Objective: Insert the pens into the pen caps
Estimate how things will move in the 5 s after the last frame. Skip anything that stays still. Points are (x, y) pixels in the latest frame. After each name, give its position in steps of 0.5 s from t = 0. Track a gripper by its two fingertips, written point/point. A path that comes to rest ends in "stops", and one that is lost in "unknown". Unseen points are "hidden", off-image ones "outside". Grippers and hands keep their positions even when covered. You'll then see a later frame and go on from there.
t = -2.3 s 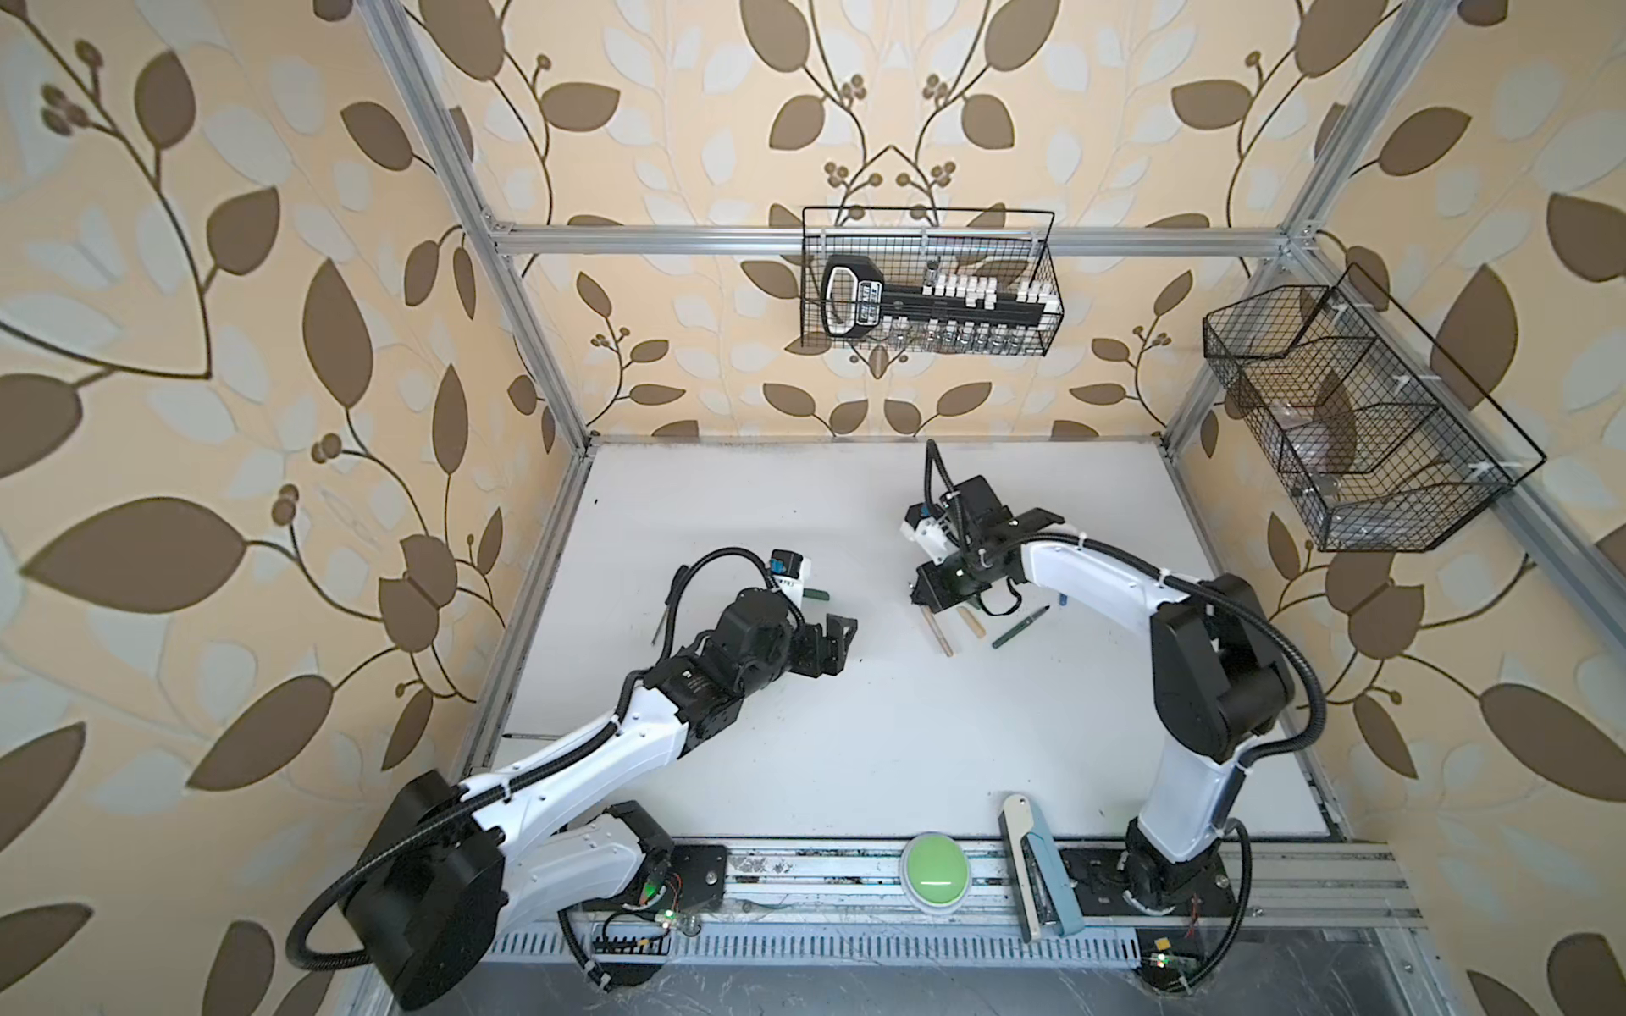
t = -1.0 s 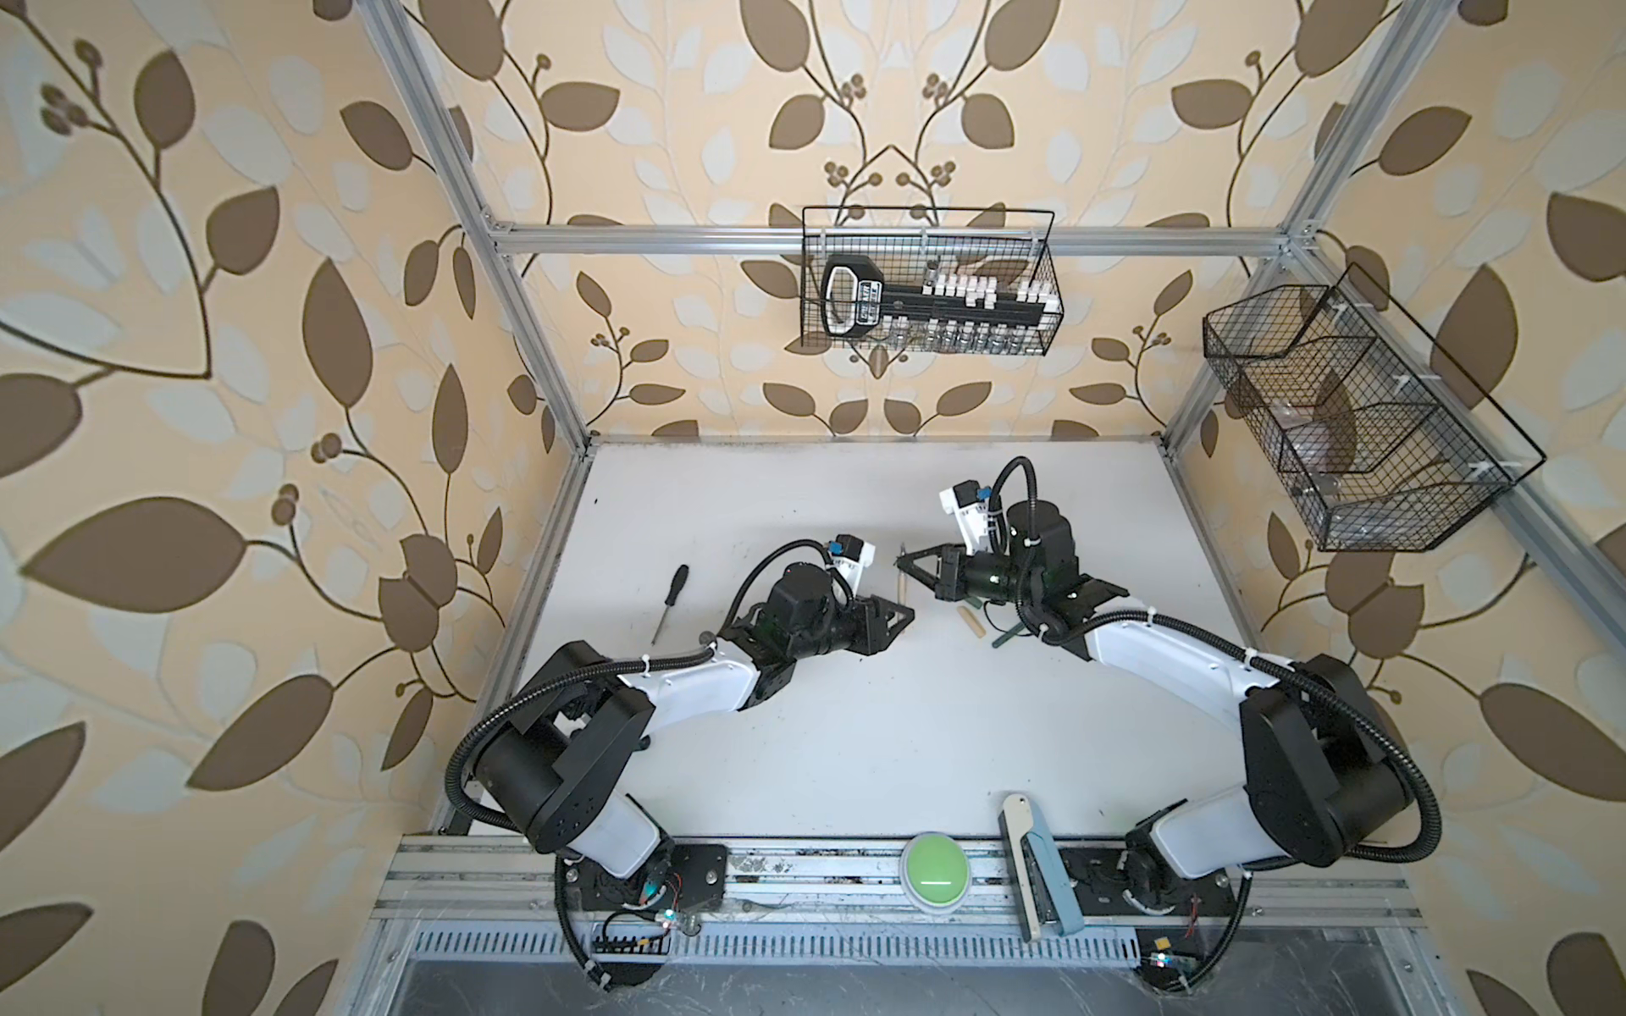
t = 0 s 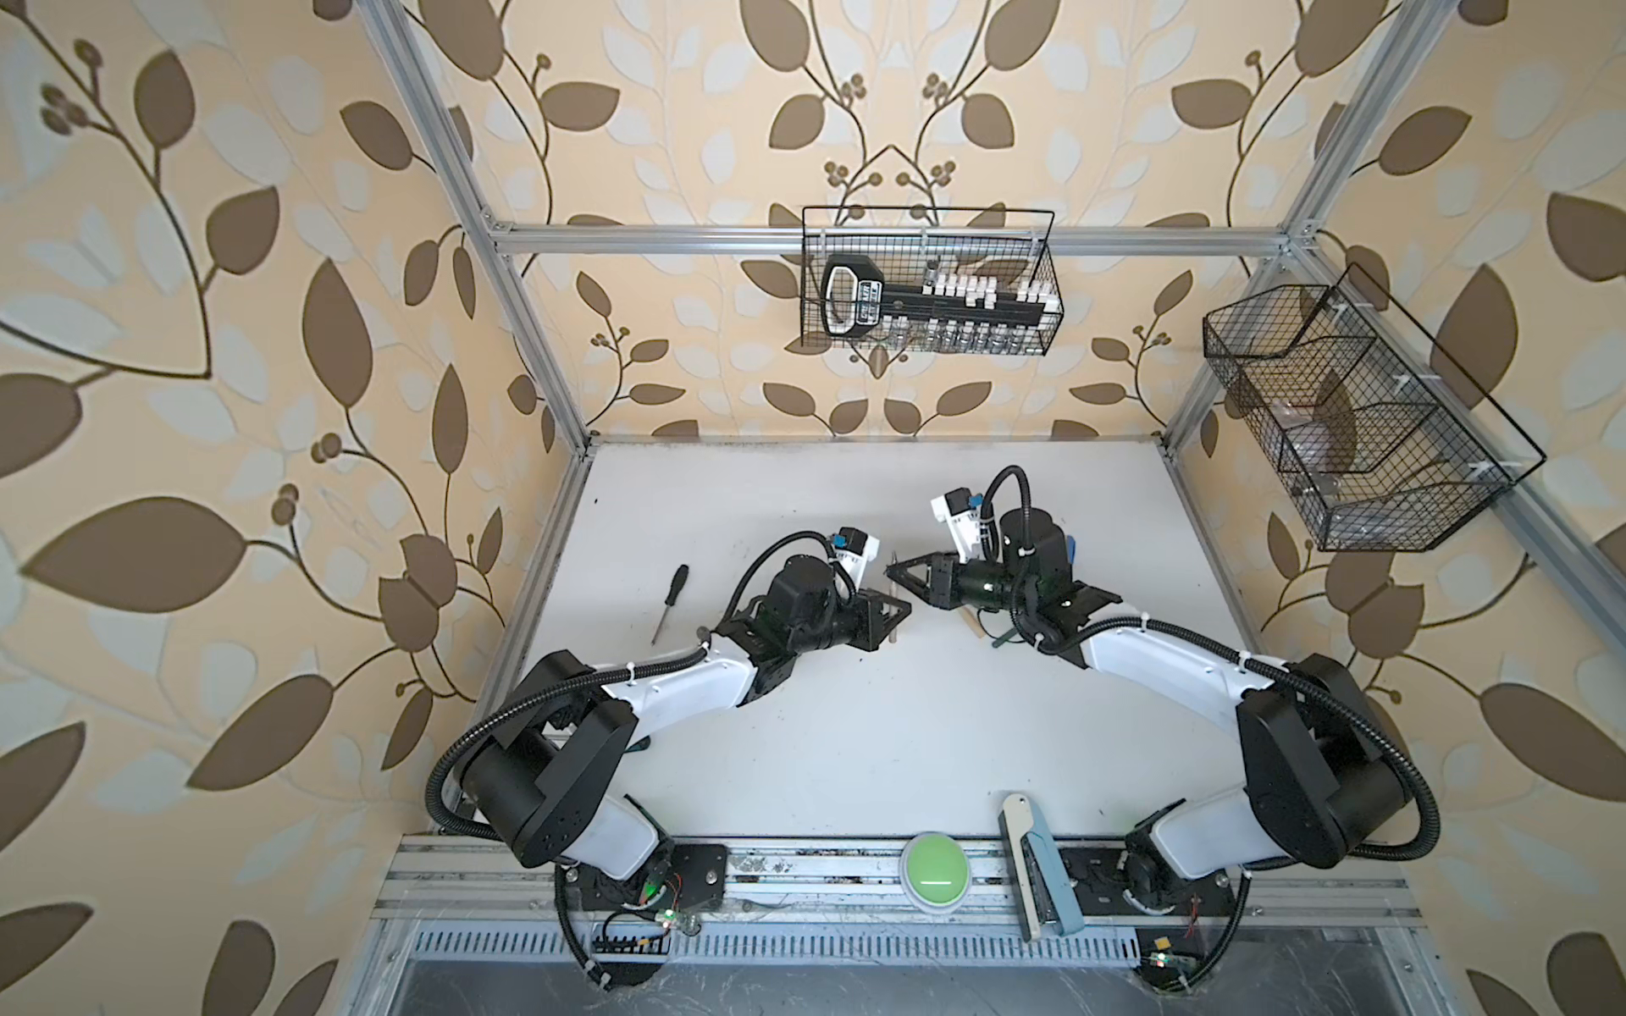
beige pen cap: (971, 622) (971, 622) hidden (971, 622) (972, 624) (974, 626) (976, 627) (971, 590) (966, 553) (957, 531) (949, 526)
left gripper: (912, 607)/(905, 612) (889, 617)/(882, 624) (879, 627)/(871, 632) (879, 627)/(871, 632) (878, 626)/(871, 631) (877, 624)/(870, 629) (877, 622)/(869, 627) (894, 613)/(886, 618) (911, 604)/(904, 609) (926, 607)/(919, 612) (931, 606)/(923, 611)
right gripper: (884, 566)/(887, 574) (936, 563)/(948, 587) (957, 611)/(971, 636) (954, 606)/(969, 629) (955, 610)/(969, 628) (958, 616)/(970, 629) (960, 622)/(971, 630) (960, 582)/(967, 590) (960, 541)/(964, 549) (955, 516)/(954, 526) (950, 509)/(948, 519)

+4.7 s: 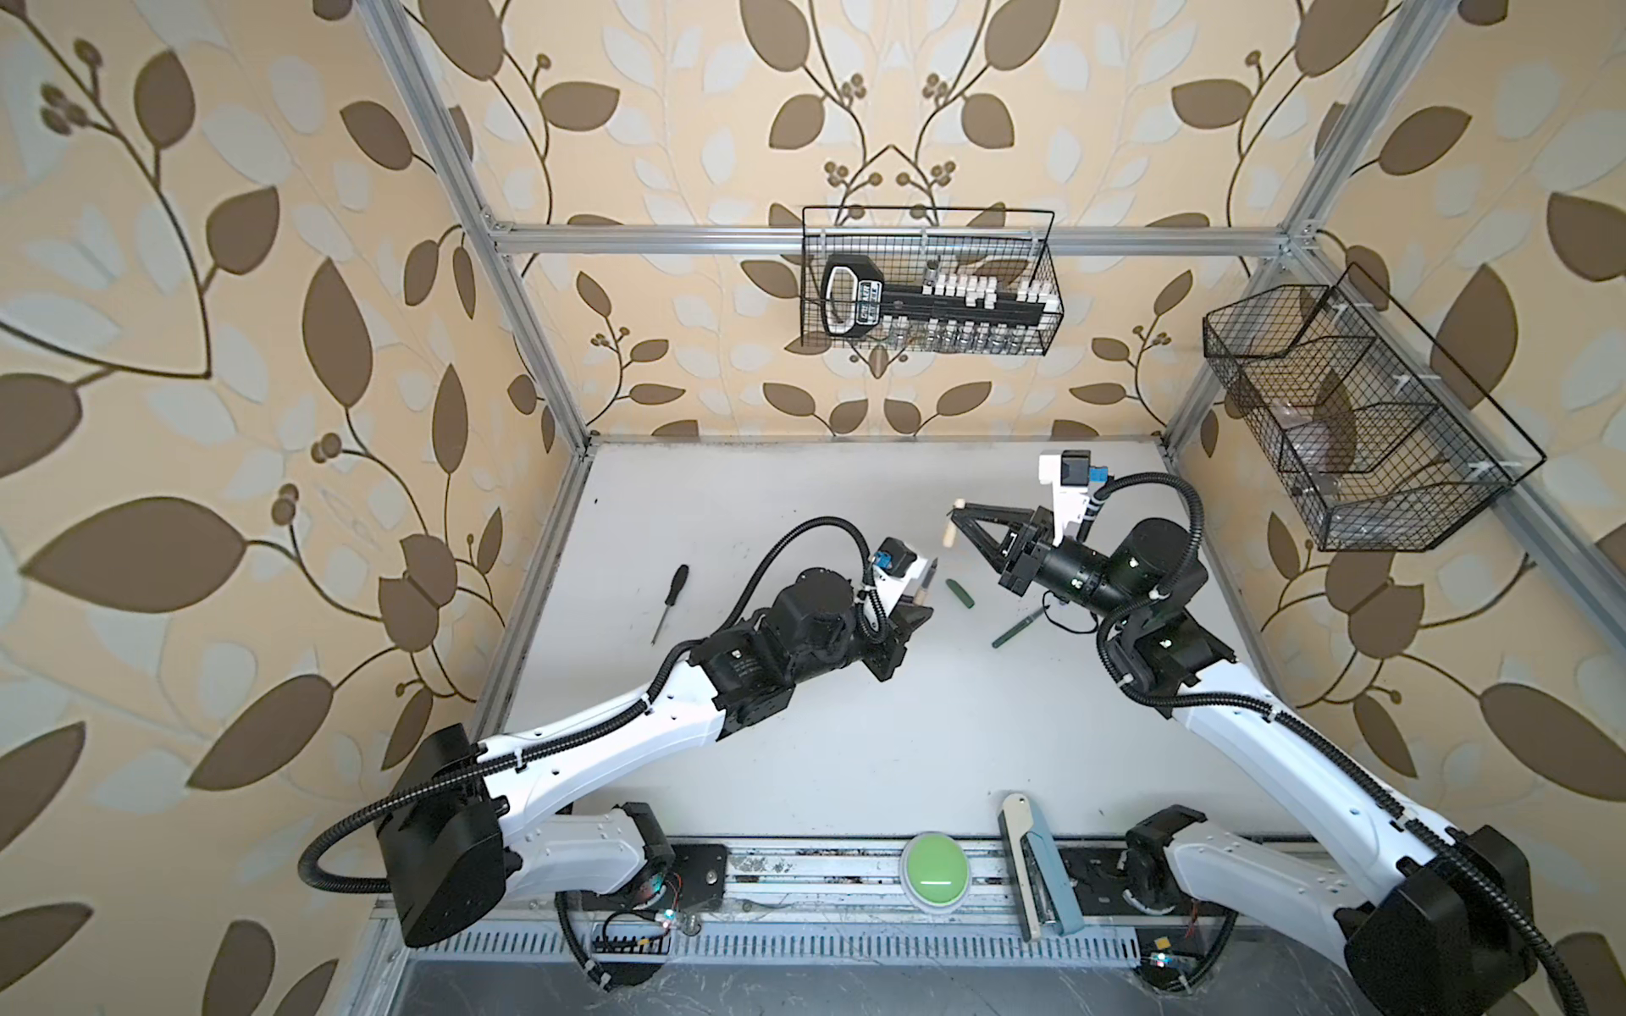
beige pen cap: (953, 523) (946, 527) (937, 533) (935, 528) (939, 517) (933, 525) (927, 533) (924, 538) (921, 547) stops
right gripper: (953, 508)/(950, 518) (948, 510)/(946, 520) (940, 515)/(937, 526) (938, 510)/(934, 521) (941, 499)/(937, 512) (936, 506)/(932, 519) (930, 513)/(927, 526) (927, 518)/(922, 532) (936, 530)/(922, 552) stops

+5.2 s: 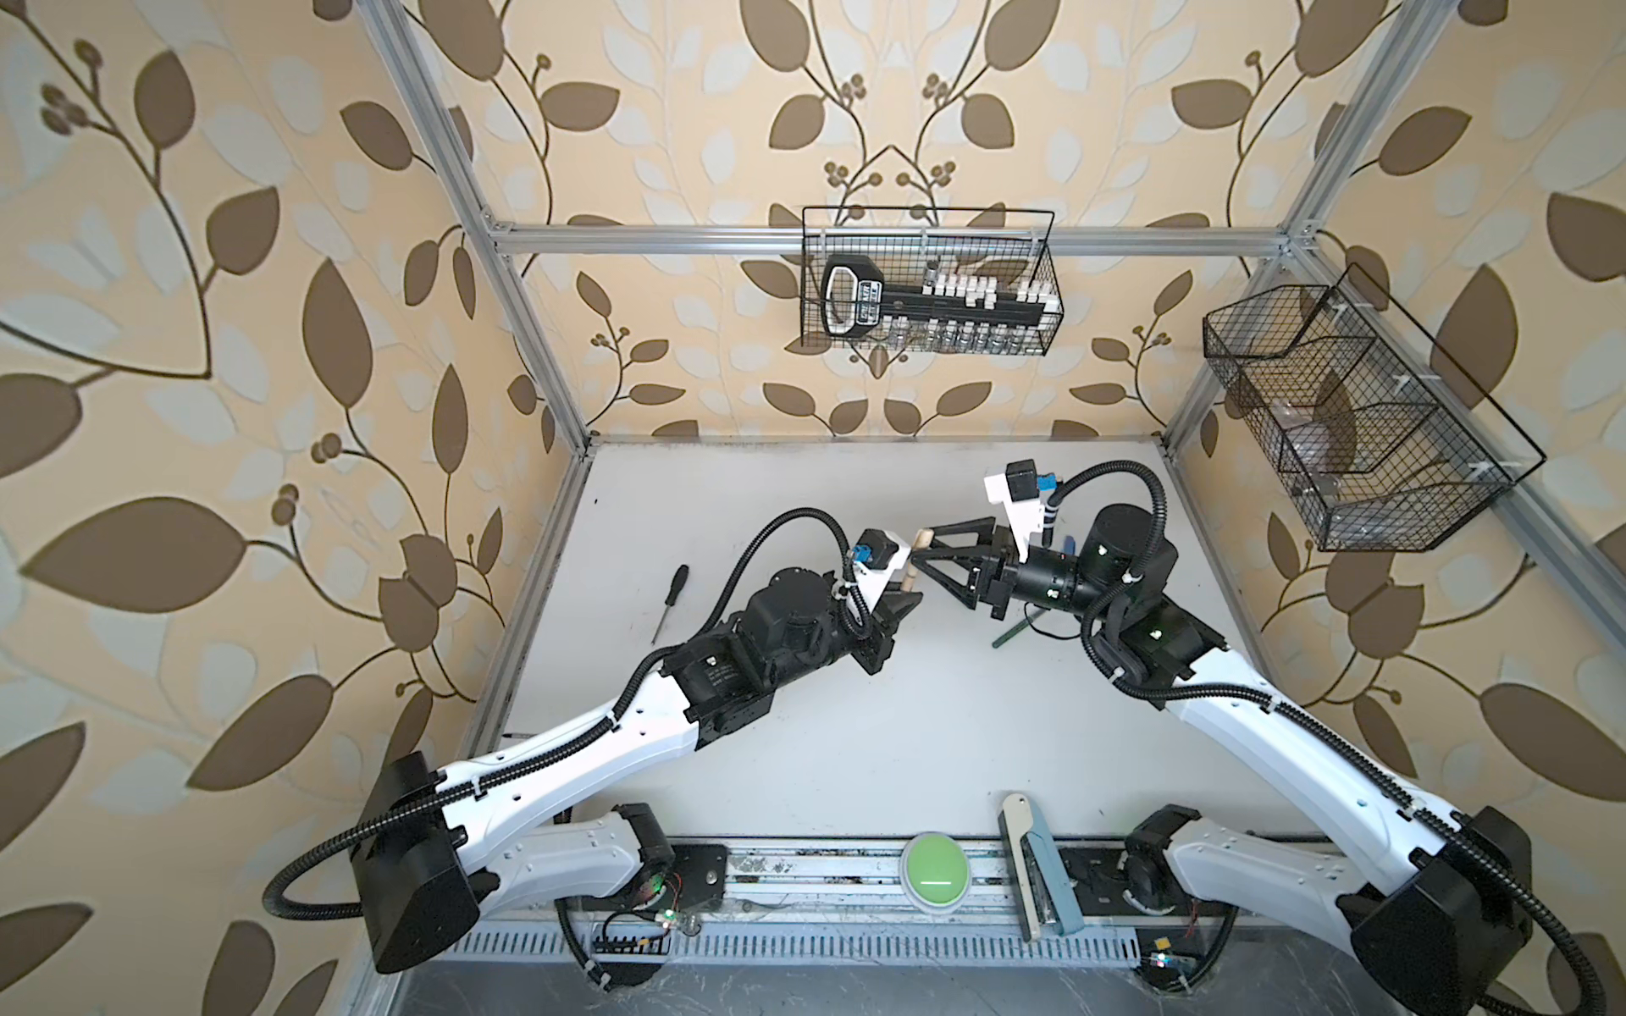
beige pen: (905, 584) (902, 579) (899, 570) (896, 556) (889, 557) (894, 556) (943, 563) (1014, 581) (1088, 613) (1105, 615) (1105, 615)
beige pen cap: (917, 549) (919, 544) (917, 537) (919, 524) (912, 529) (915, 529) (959, 534) (1023, 550) (1089, 584) (1103, 587) (1103, 587)
left gripper: (922, 594)/(915, 602) (924, 588)/(916, 596) (922, 578)/(914, 586) (919, 564)/(911, 572) (909, 570)/(902, 577) (916, 571)/(907, 579) (917, 559)/(904, 571) (905, 548)/(887, 564) (859, 570)/(838, 571) (841, 577)/(822, 578) (826, 579)/(810, 581)
right gripper: (925, 531)/(912, 556) (920, 528)/(914, 548) (918, 522)/(917, 540) (927, 511)/(919, 526) (917, 521)/(907, 534) (918, 520)/(910, 531) (957, 520)/(954, 530) (1016, 530)/(1021, 540) (1079, 571)/(1096, 576) (1083, 572)/(1111, 578) (1067, 562)/(1101, 569)

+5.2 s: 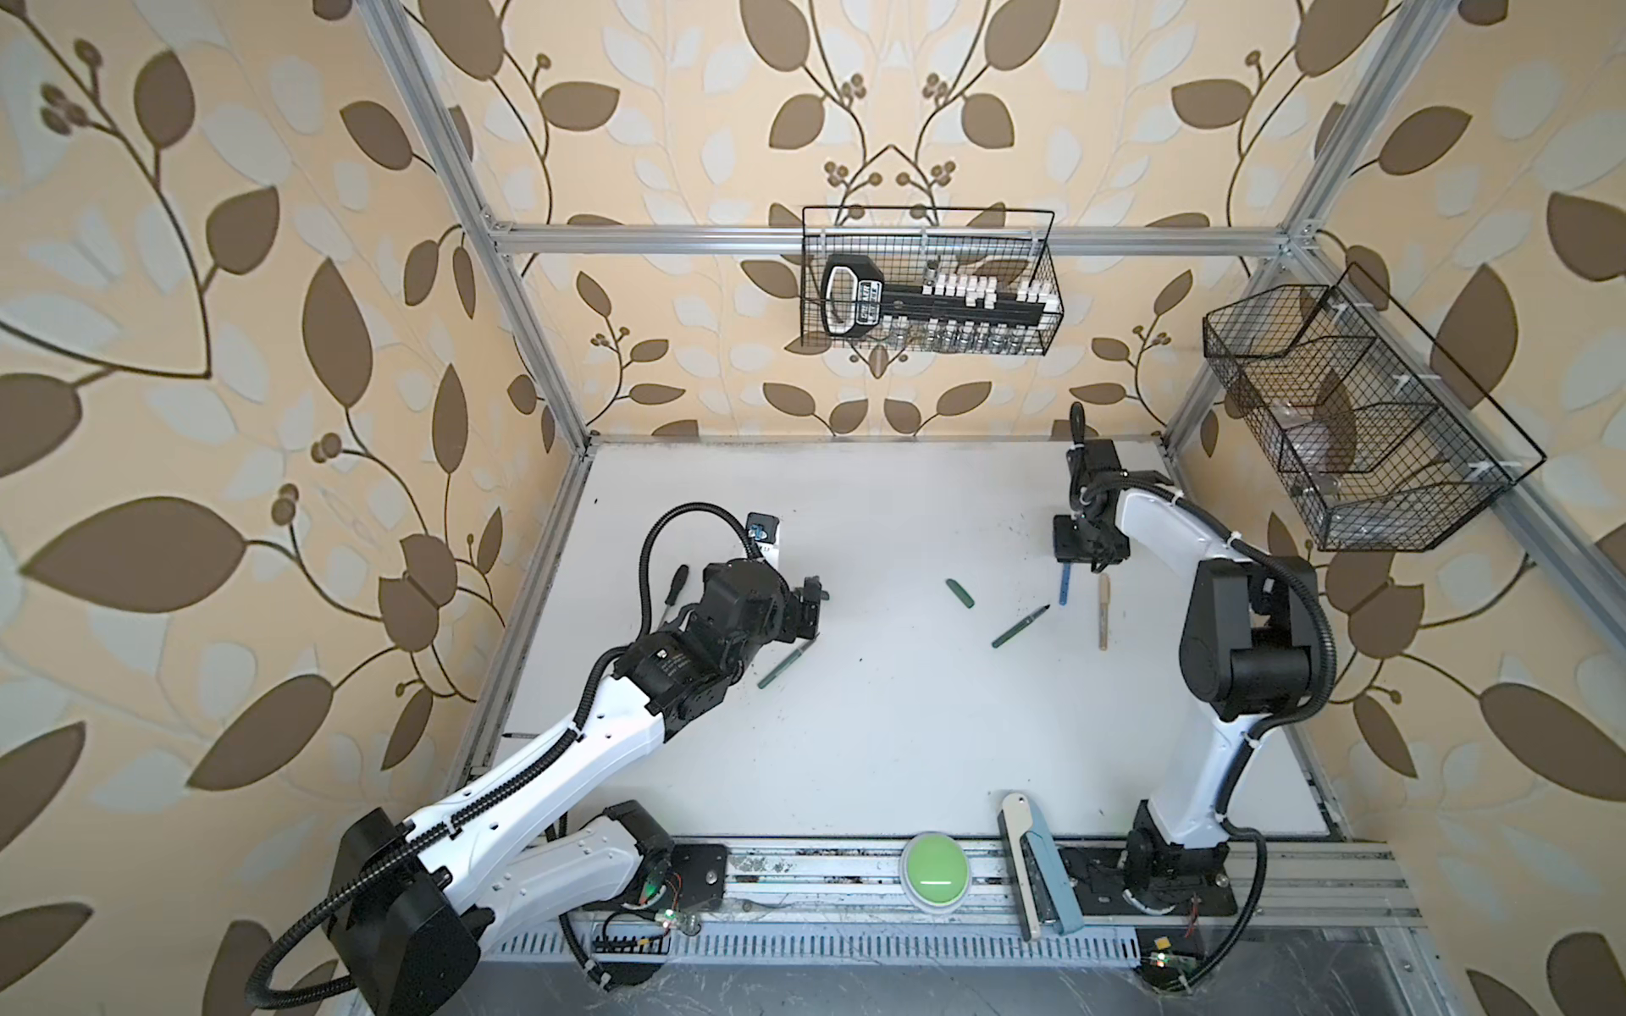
green pen: (788, 660) (788, 660) (788, 660) (788, 660) (788, 660) (801, 670) (824, 682) (836, 686) (836, 686) (849, 682) (866, 677)
left gripper: (821, 579)/(805, 582) (776, 559)/(764, 571) (740, 560)/(729, 573) (725, 564)/(712, 577) (721, 566)/(707, 577) (727, 566)/(712, 575) (734, 568)/(717, 574) (738, 568)/(720, 574) (743, 571)/(723, 574) (762, 593)/(740, 593) (783, 620)/(761, 617)
right gripper: (1062, 559)/(1098, 566) (960, 585)/(985, 591) (820, 646)/(833, 667) (785, 643)/(801, 658) (783, 654)/(796, 665) (795, 661)/(809, 667) (824, 652)/(841, 654) (842, 659)/(860, 659) (828, 677)/(851, 677) (835, 677)/(858, 674) (846, 672)/(869, 665)

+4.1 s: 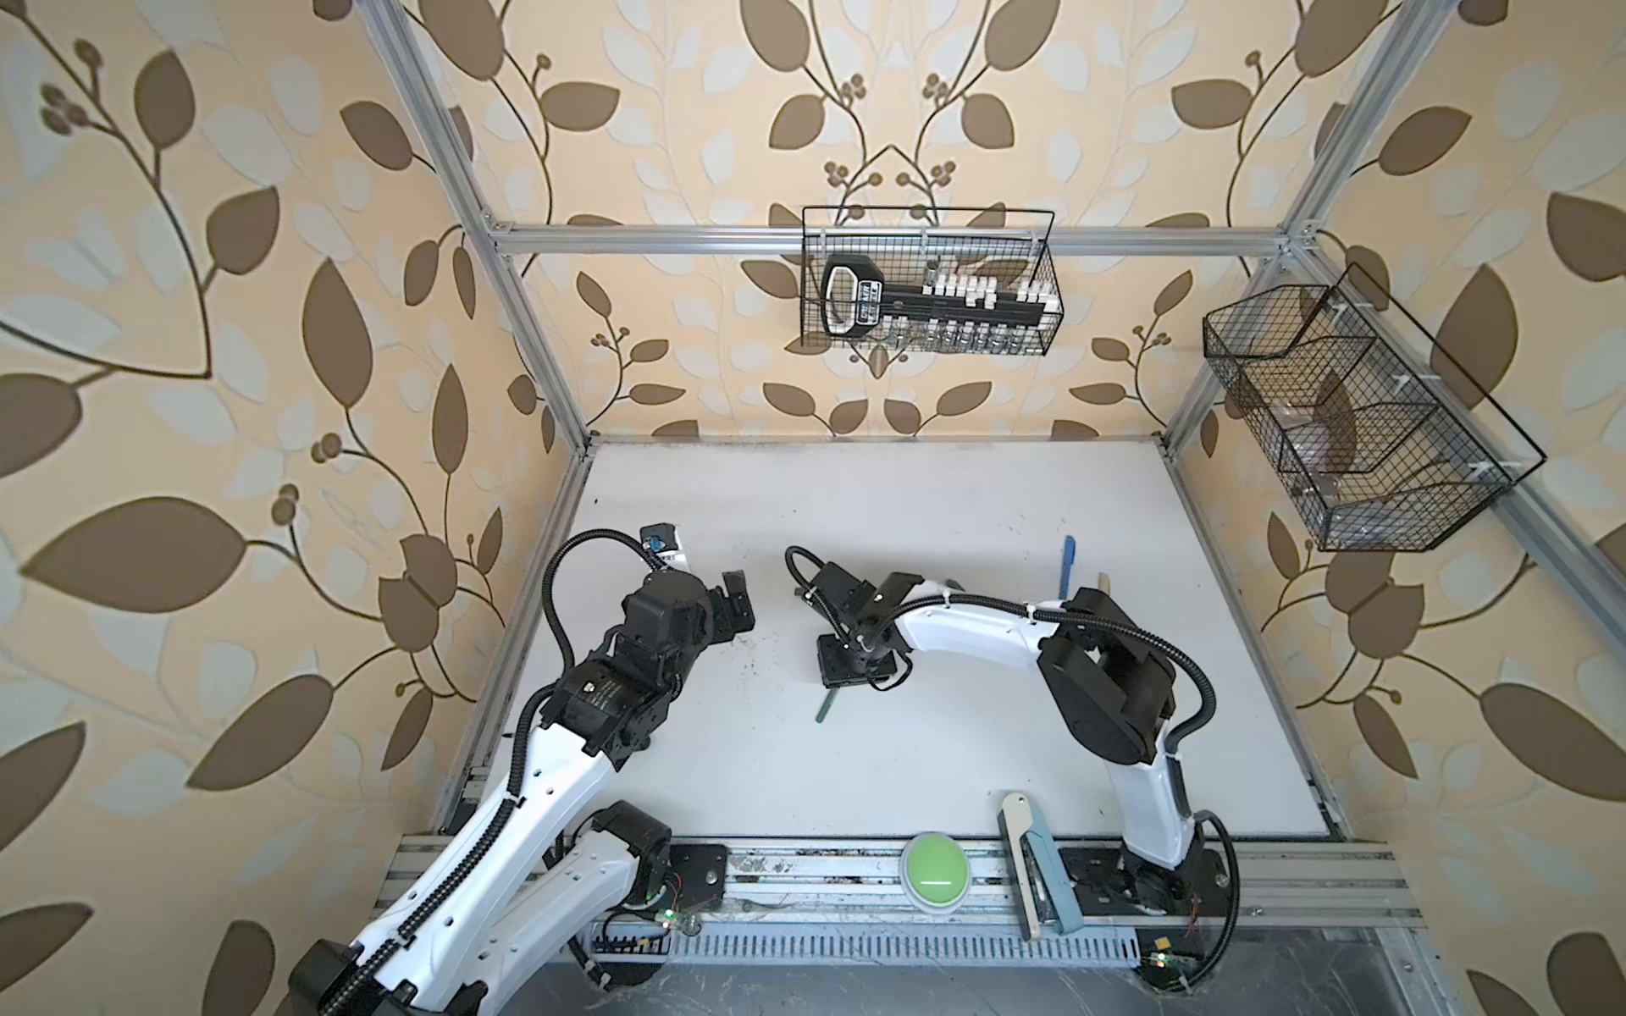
green pen: (836, 686) (852, 681) (869, 676) (869, 676) (870, 673) (877, 649) (877, 645) (869, 638) (863, 628) stops
left gripper: (744, 571)/(724, 574) (766, 598)/(744, 598) (788, 625)/(765, 622) (793, 639)/(767, 635) (802, 650)/(774, 644) (831, 670)/(807, 673) (864, 658)/(842, 667) (879, 643)/(860, 655) (887, 640)/(871, 653) stops
right gripper: (826, 681)/(849, 681) (837, 676)/(860, 672) (849, 671)/(871, 663) (847, 669)/(868, 663) (846, 661)/(862, 657) (862, 629)/(872, 632) (864, 612)/(872, 619) (860, 602)/(866, 610) (855, 592)/(860, 600) stops

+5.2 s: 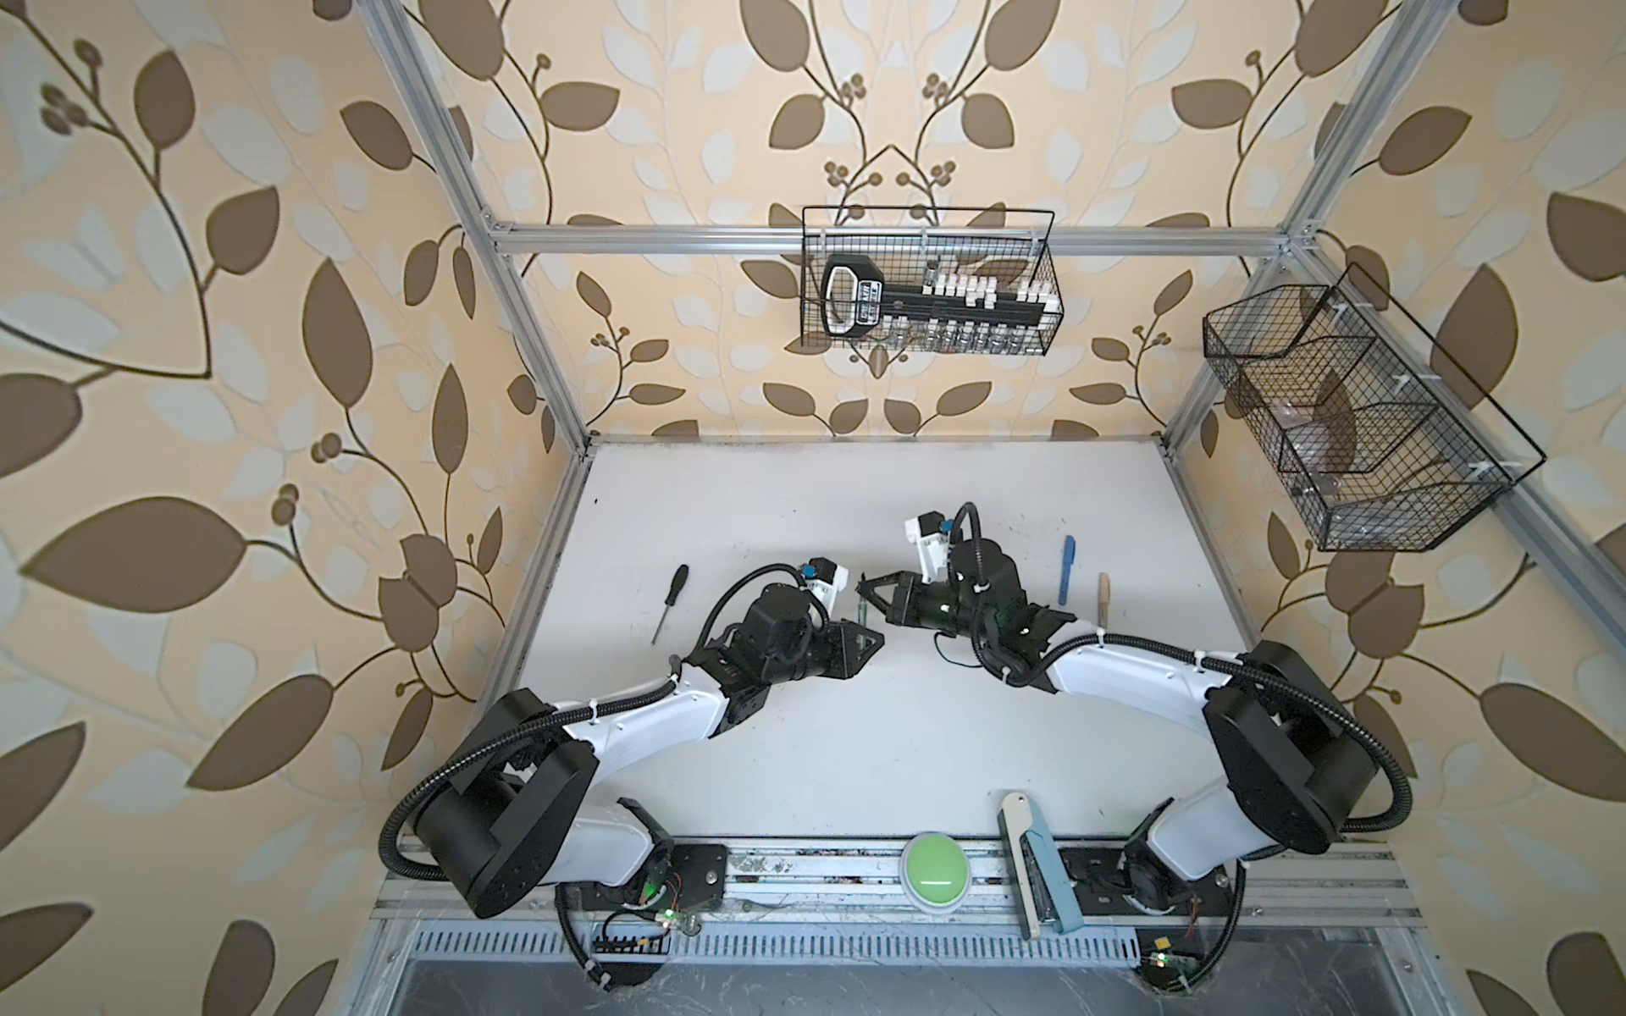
green pen: (861, 617) (849, 614) (838, 610) (803, 606) (776, 602) (764, 601) (753, 600) (762, 604) (773, 609) stops
green pen cap: hidden hidden (810, 592) (810, 592) (810, 592) (812, 598) (813, 606) (823, 617) (834, 628) stops
left gripper: (884, 638)/(874, 645) (870, 634)/(860, 640) (856, 630)/(845, 636) (821, 622)/(811, 627) (794, 622)/(784, 625) (781, 619)/(771, 623) (771, 615)/(761, 620) (779, 619)/(768, 624) (789, 624)/(779, 629) stops
right gripper: (856, 584)/(859, 592) (857, 576)/(866, 589) (859, 568)/(873, 587) (855, 529)/(870, 551) (811, 542)/(826, 560) (799, 571)/(817, 584) (791, 603)/(814, 611) (808, 609)/(827, 621) (828, 612)/(844, 629) (822, 625)/(842, 632) (825, 630)/(843, 629)

